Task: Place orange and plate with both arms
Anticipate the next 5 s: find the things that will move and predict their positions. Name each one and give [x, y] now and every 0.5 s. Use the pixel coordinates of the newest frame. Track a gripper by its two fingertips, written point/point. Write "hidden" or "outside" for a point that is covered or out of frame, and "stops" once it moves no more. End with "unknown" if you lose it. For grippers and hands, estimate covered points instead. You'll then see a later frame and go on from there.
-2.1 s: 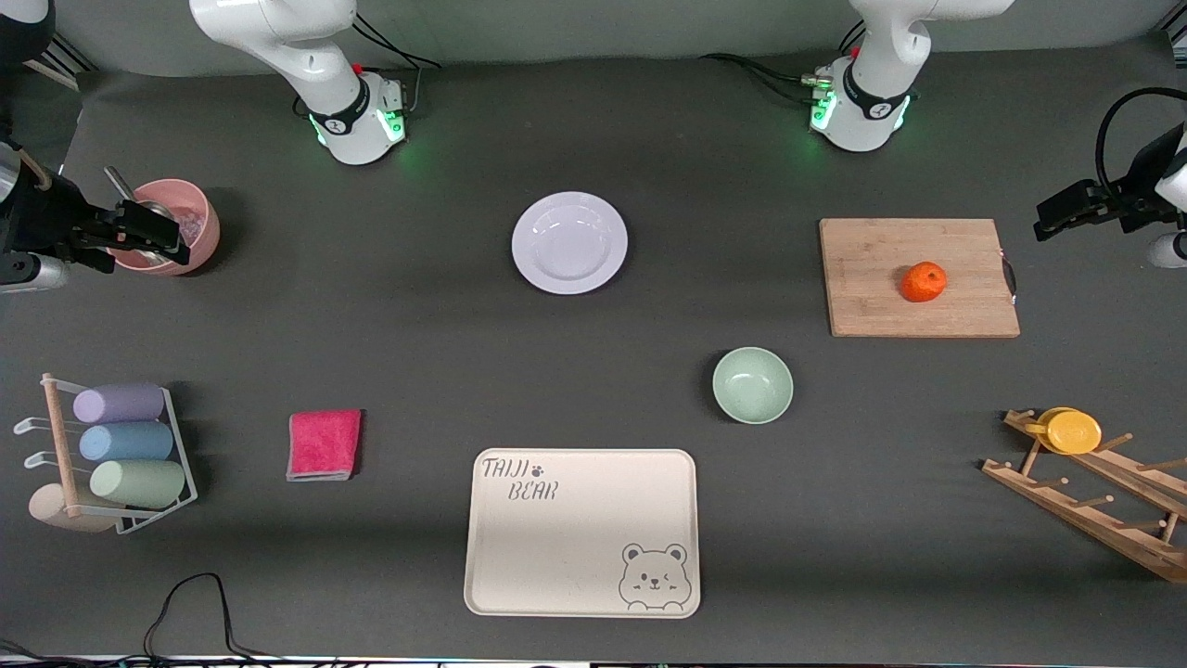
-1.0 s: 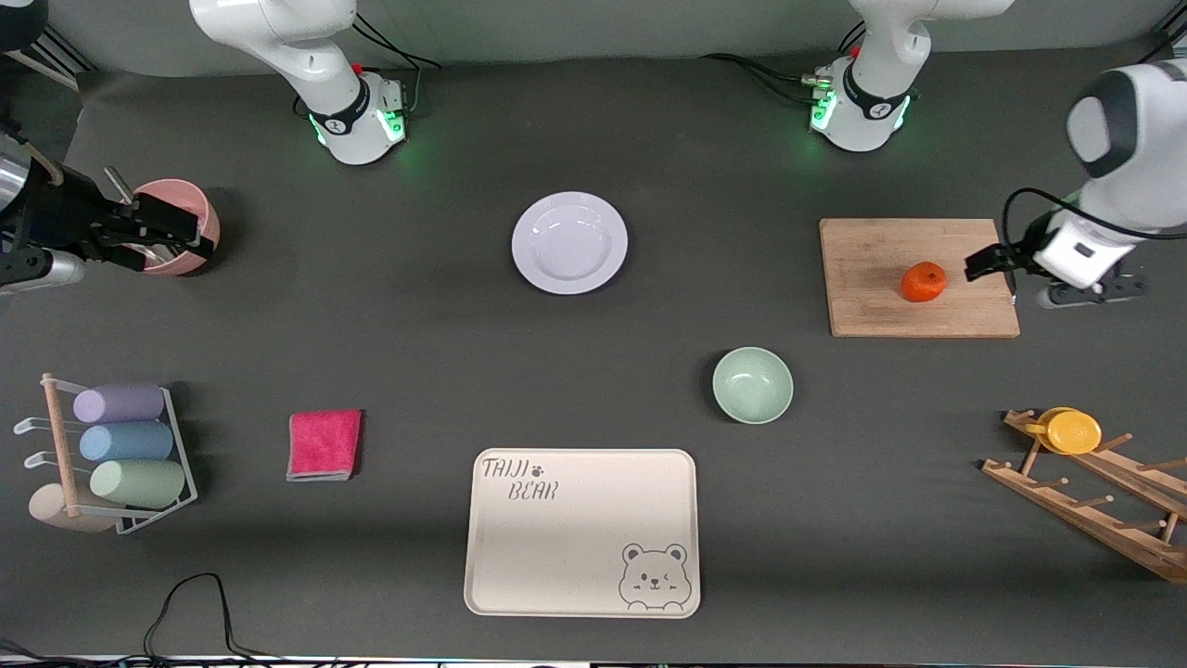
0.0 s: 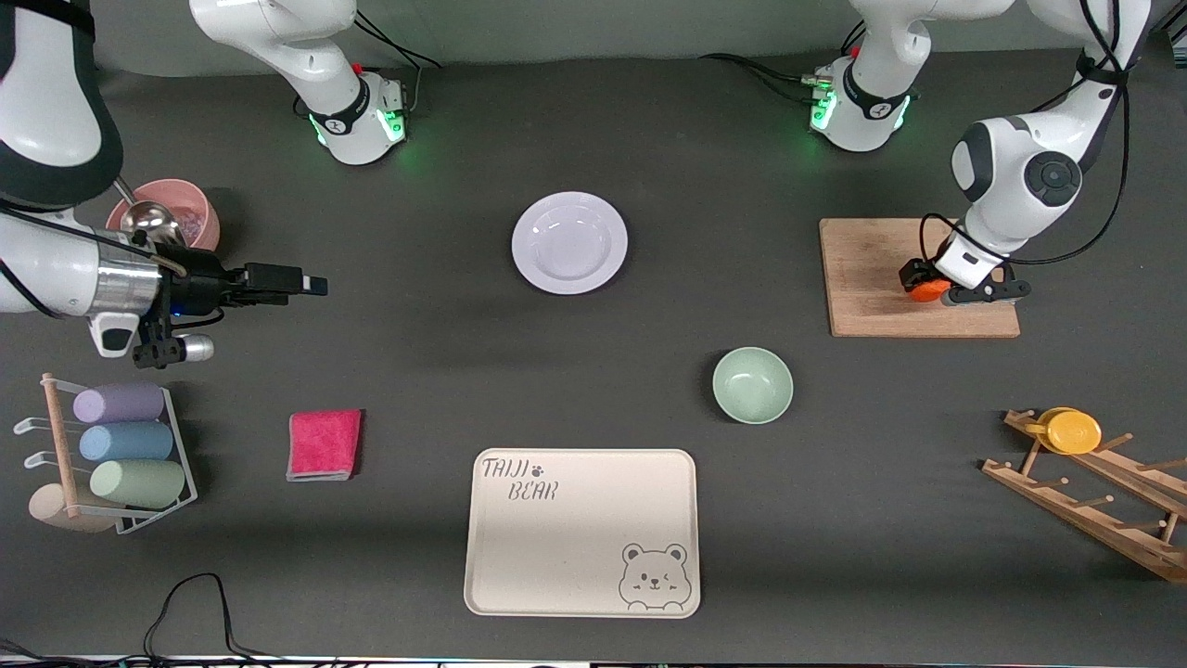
orange: [924, 282] [924, 282] [801, 272] [668, 250] hidden hidden hidden [571, 243] stops
robot's left gripper: [908, 287]/[952, 282] [907, 284]/[944, 281] [781, 276]/[819, 266] [603, 251]/[639, 237] [555, 245]/[587, 235] [556, 261]/[600, 245] [646, 300]/[698, 283] [811, 303]/[873, 294] [968, 242]/[1037, 233] [1025, 220]/[1095, 207] [1041, 240]/[1111, 226]
robot's right gripper: [289, 297]/[325, 288] [324, 321]/[357, 319] [344, 326]/[374, 323] [375, 326]/[398, 322] [404, 320]/[419, 314] [419, 314]/[430, 306] [440, 305]/[449, 298] [479, 292]/[488, 280] [506, 283]/[516, 269] [521, 271]/[532, 256] [529, 265]/[537, 252]

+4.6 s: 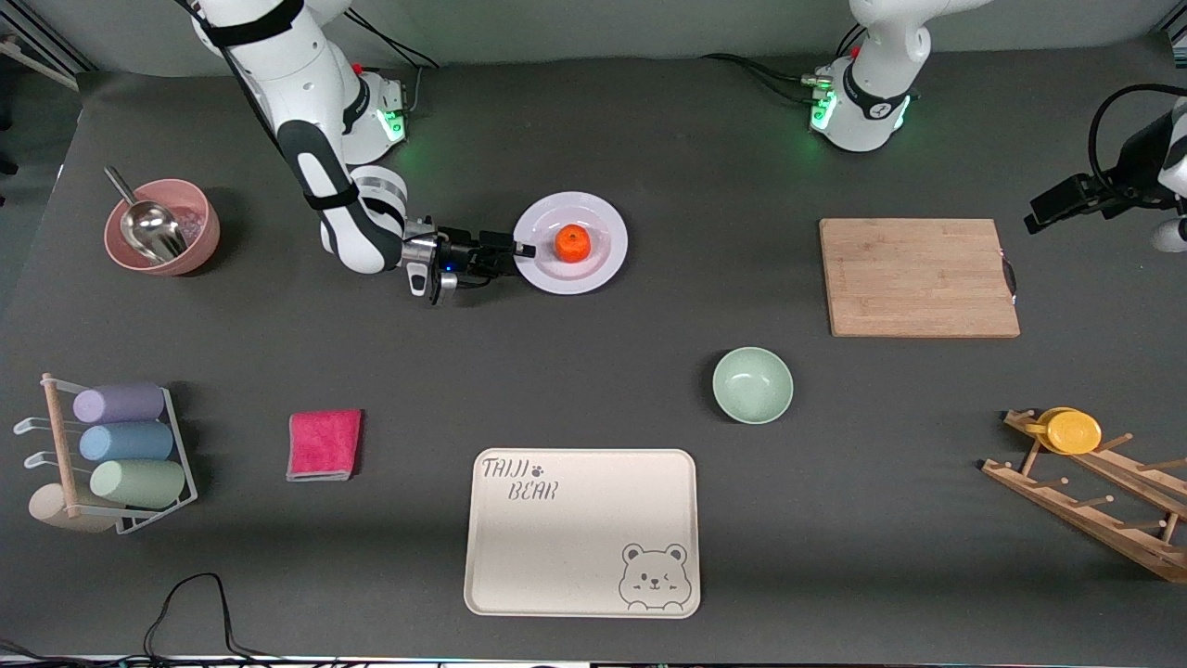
orange: [571, 243] [574, 243] [577, 244] [583, 256] [583, 294] [578, 371] [570, 483] [570, 529] stops
pale lavender plate: [569, 243] [571, 242] [574, 242] [579, 254] [579, 292] [574, 366] [566, 473] [567, 516] stops
robot's left gripper: [1031, 226]/[1101, 212] [1040, 242]/[1110, 228] [1052, 243]/[1121, 228] [1048, 239]/[1117, 225] [1041, 230]/[1112, 222] [1038, 231]/[1110, 224] [1036, 234]/[1107, 227] stops
robot's right gripper: [523, 269]/[535, 252] [531, 263]/[537, 254] [535, 259]/[536, 257] [540, 269]/[540, 268] [535, 310]/[536, 309] [523, 378]/[523, 378] [517, 493]/[517, 493] [514, 530]/[515, 530] [521, 531]/[521, 531] [518, 532]/[523, 531] [485, 535]/[504, 526]

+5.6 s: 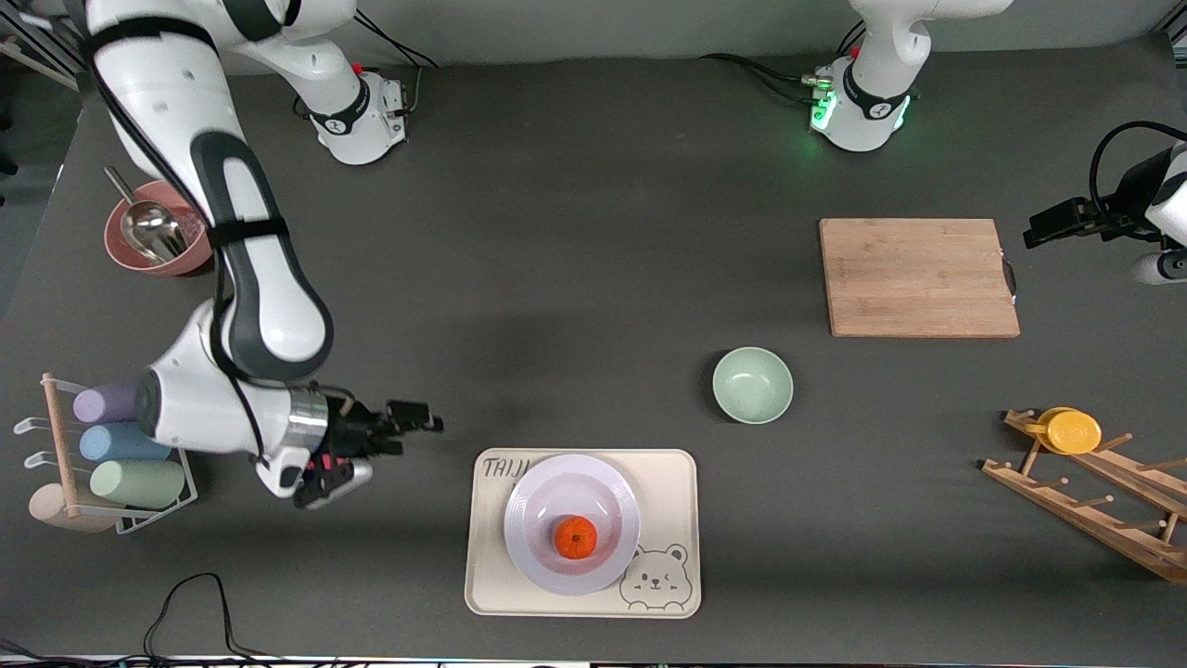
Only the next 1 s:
robot's right gripper: [402, 449]/[439, 427] [283, 339]/[339, 316] [179, 257]/[245, 239]

